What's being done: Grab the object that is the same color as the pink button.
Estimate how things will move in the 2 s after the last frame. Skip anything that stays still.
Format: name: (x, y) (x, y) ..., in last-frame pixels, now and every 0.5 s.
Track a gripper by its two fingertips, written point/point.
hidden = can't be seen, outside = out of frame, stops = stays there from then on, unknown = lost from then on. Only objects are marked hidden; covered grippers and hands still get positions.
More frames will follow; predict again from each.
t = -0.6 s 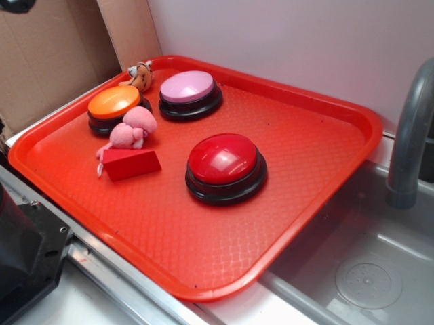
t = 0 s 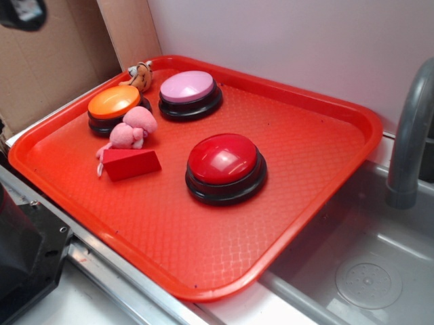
robot's right gripper: outside/(36, 27) (37, 71)/(93, 70) (80, 105)/(132, 103) (105, 137)/(153, 138) (120, 138)/(160, 138)

